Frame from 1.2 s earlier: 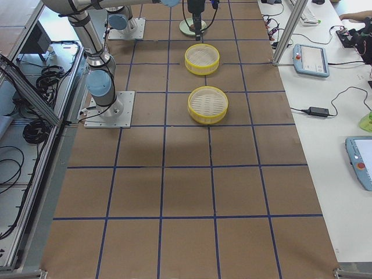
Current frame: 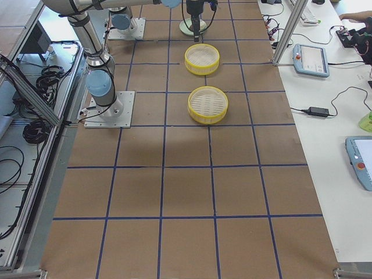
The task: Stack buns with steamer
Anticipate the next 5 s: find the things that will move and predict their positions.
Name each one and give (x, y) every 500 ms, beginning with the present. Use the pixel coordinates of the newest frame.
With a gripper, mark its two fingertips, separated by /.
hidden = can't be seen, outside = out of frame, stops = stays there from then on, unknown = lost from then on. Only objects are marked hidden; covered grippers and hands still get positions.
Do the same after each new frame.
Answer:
yellow steamer basket: (208, 105) (208, 105) (208, 105) (208, 105) (208, 105) (208, 105) (208, 104) (210, 100) (212, 97) (214, 84) (212, 63)
right gripper: (196, 42)/(196, 38) (195, 47)/(195, 43) (200, 66)/(200, 62) (206, 86)/(206, 82) (215, 118)/(215, 113) (214, 124)/(214, 120) (214, 123)/(214, 120) (216, 118)/(216, 115) (218, 113)/(218, 111) (218, 98)/(218, 95) (214, 76)/(214, 73)
left gripper: outside outside outside (205, 24)/(205, 20) (204, 26)/(204, 22) (205, 21)/(205, 18) (206, 23)/(206, 20) (207, 32)/(207, 29) (207, 41)/(207, 38) (205, 36)/(205, 33) (201, 24)/(201, 20)

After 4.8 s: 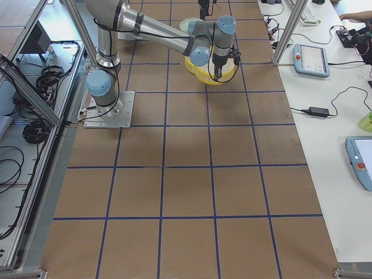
yellow steamer basket: (214, 68) (209, 56) (206, 52) (205, 52) stops
brown bun: hidden hidden hidden hidden hidden hidden hidden (211, 33) (207, 42) (203, 51) (201, 55)
right gripper: (216, 81)/(216, 78) (209, 67)/(209, 65) (207, 63)/(207, 60) (207, 64)/(207, 61) (206, 65)/(206, 62) (205, 62)/(205, 58) (203, 55)/(203, 52) (202, 49)/(202, 46) stops
left gripper: (203, 24)/(203, 20) (197, 23)/(197, 20) (195, 24)/(195, 21) (195, 26)/(195, 23) (195, 28)/(195, 25) (199, 29)/(199, 26) (206, 31)/(206, 28) (211, 33)/(211, 30) (207, 38)/(207, 34) (204, 43)/(204, 39) (202, 42)/(202, 38)

